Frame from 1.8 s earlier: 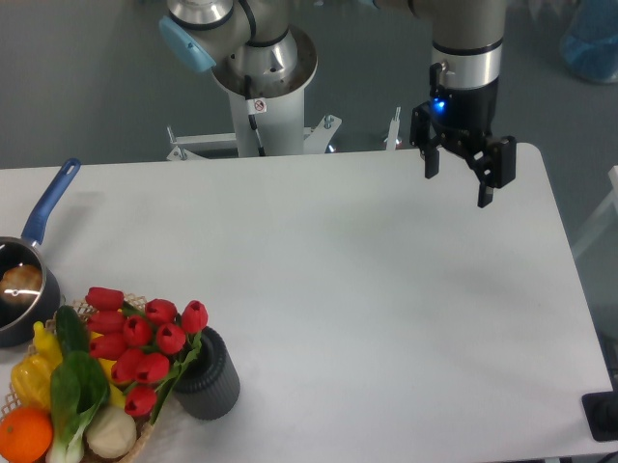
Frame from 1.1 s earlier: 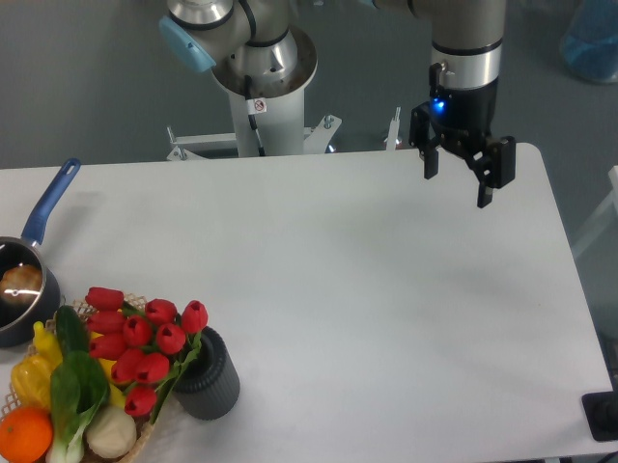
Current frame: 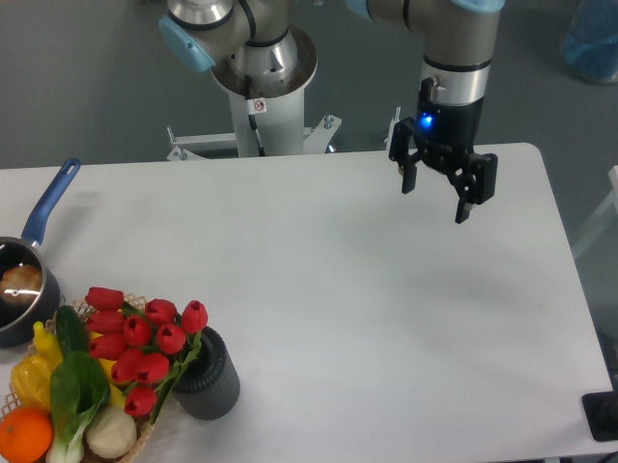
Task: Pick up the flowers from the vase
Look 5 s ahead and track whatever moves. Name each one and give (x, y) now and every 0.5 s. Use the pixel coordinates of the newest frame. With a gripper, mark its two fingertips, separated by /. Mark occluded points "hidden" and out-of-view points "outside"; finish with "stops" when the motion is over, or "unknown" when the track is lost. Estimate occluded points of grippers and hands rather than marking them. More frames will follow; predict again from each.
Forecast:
gripper: (458, 218)/(409, 191) (447, 223)/(398, 195) (401, 256)/(350, 226) (367, 279)/(317, 243) (312, 307)/(269, 263) (262, 316)/(224, 268) (248, 325)/(210, 273) (247, 336)/(210, 284) (244, 346)/(208, 293) (243, 353)/(205, 300) (231, 358)/(194, 304)

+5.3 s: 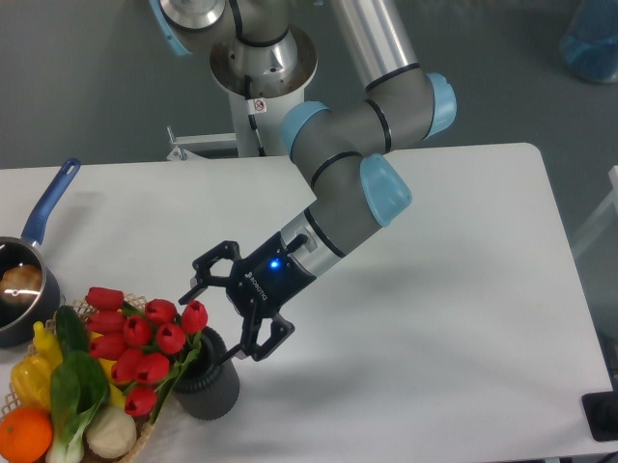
red tulip bouquet: (148, 348) (148, 348) (148, 348) (148, 348) (145, 348) (140, 347) (145, 348) (146, 345) (146, 340) (147, 338) (148, 334)
gripper: (219, 359)/(184, 304) (209, 362)/(176, 307) (201, 366)/(169, 310) (190, 365)/(159, 309) (185, 367)/(156, 313) (174, 367)/(150, 320) (179, 366)/(156, 320) (183, 362)/(163, 325) (184, 355)/(169, 327) stops

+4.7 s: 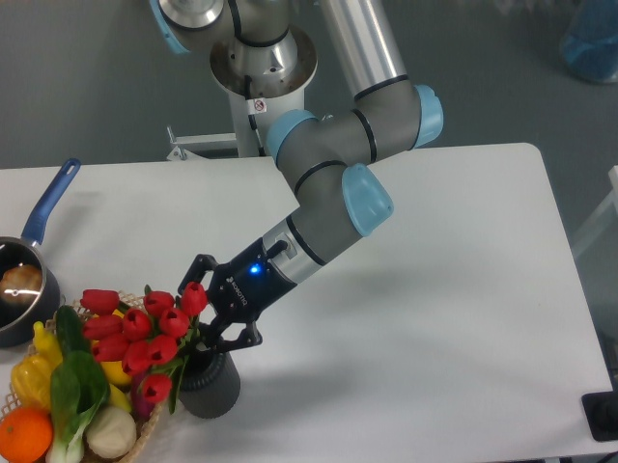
red tulip bouquet: (148, 338) (149, 330) (150, 317) (150, 306) (151, 299) (153, 293) (168, 276) (184, 256) (196, 243) (211, 232) (239, 226)
gripper: (185, 352)/(170, 326) (185, 350)/(170, 323) (183, 337)/(167, 310) (179, 328)/(163, 300) (177, 324)/(161, 296) (181, 321)/(163, 292) (196, 306)/(176, 277) (208, 289)/(189, 261) (220, 277)/(199, 249) (231, 267)/(209, 239) (254, 261)/(231, 233)

